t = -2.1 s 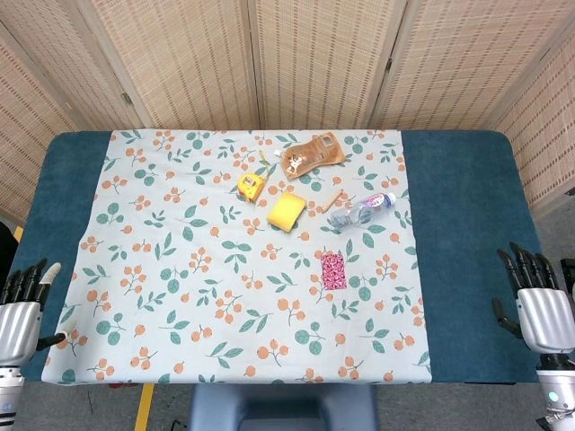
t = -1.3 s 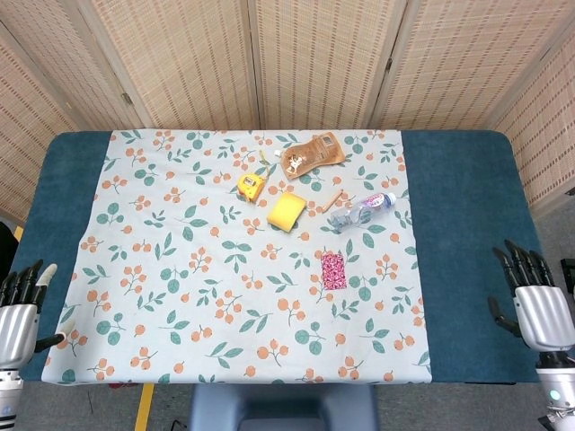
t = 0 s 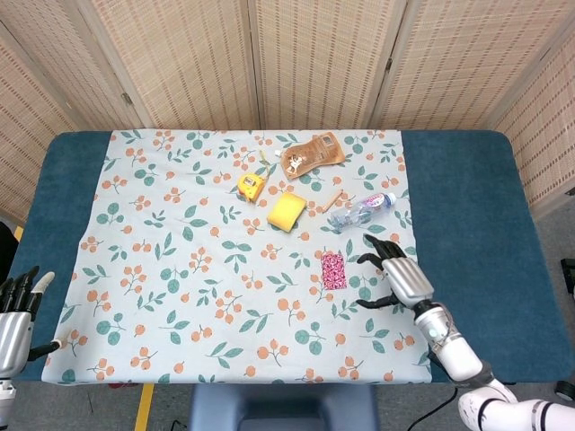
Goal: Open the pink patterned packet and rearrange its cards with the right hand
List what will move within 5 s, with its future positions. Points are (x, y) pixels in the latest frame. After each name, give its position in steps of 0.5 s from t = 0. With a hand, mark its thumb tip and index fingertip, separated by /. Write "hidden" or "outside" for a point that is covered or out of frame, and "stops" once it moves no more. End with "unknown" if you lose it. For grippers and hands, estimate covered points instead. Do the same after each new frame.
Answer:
pink patterned card: (333, 271) (333, 271) (333, 271) (333, 271) (334, 284) (336, 306) (338, 319) (338, 325) (338, 334) stops
pink patterned card: (333, 272) (333, 272) (333, 272) (333, 272) (334, 280) (334, 293) stops
left robot hand: (68, 331)/(52, 273) (68, 332)/(54, 275) (68, 333)/(56, 278) (69, 332)/(57, 277) (72, 333)/(59, 279) (77, 332)/(63, 280) stops
right robot hand: (357, 302)/(358, 261) (338, 294)/(341, 260) (326, 294)/(332, 262) (324, 293)/(330, 261) (327, 308)/(329, 274) (330, 330)/(332, 295) (336, 338)/(337, 302) (337, 344)/(336, 308) (334, 347)/(333, 309) (331, 334)/(330, 298) (336, 331)/(338, 297)

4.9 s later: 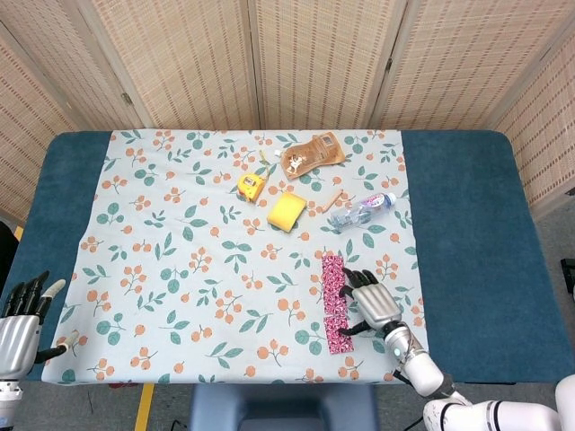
pink patterned card: (335, 296) (335, 296) (343, 294) (359, 293) stops
right robot hand: (339, 330)/(341, 296) (330, 332)/(330, 298) (337, 328)/(339, 294) (357, 324)/(362, 289) (357, 327)/(359, 290) (358, 327)/(356, 290) (366, 311)/(361, 272) (346, 303)/(338, 265) (338, 295)/(332, 258) (333, 291)/(327, 255) (332, 290)/(326, 253)

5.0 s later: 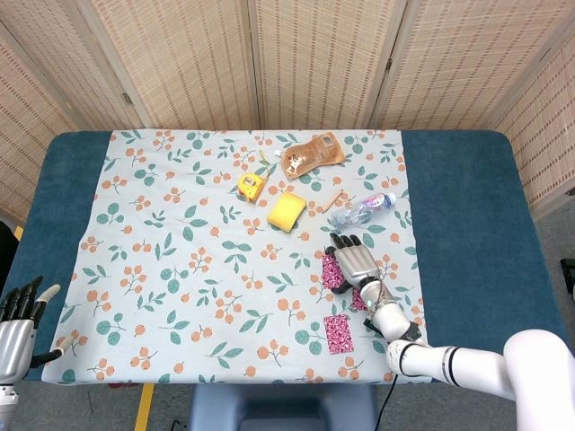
pink patterned card: (333, 272) (333, 272) (333, 272) (336, 278) (342, 305) (339, 329) (338, 334) stops
right robot hand: (332, 290)/(326, 253) (332, 291)/(325, 252) (332, 292)/(326, 253) (335, 296)/(328, 259) (343, 325)/(335, 286) (342, 349)/(330, 309) (341, 354)/(330, 314) (341, 354)/(329, 314) (351, 333)/(343, 290) (364, 318)/(359, 275) (365, 313)/(361, 272)

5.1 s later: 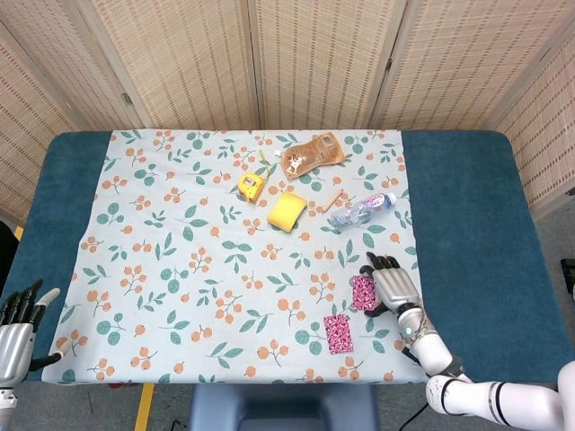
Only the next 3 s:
pink patterned card: (364, 293) (364, 293) (362, 295) (339, 324) (336, 333) stops
right robot hand: (365, 312)/(361, 272) (366, 313)/(360, 274) (366, 316)/(356, 277) (347, 344)/(330, 305) (344, 352)/(326, 313) (346, 352)/(329, 313) (350, 348)/(333, 305)

